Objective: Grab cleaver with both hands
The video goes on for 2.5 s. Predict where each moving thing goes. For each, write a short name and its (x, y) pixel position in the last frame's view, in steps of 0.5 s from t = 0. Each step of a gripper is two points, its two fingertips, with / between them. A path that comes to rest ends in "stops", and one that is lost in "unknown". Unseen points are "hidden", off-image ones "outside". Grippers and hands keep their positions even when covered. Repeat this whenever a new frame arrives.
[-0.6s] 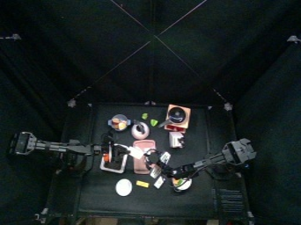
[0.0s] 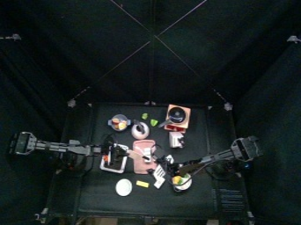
robot's right gripper: (147, 169)/(154, 161) (151, 158)/(159, 152) (151, 157)/(154, 147) (148, 165)/(149, 154) (148, 163)/(149, 156) (151, 159)/(151, 157)

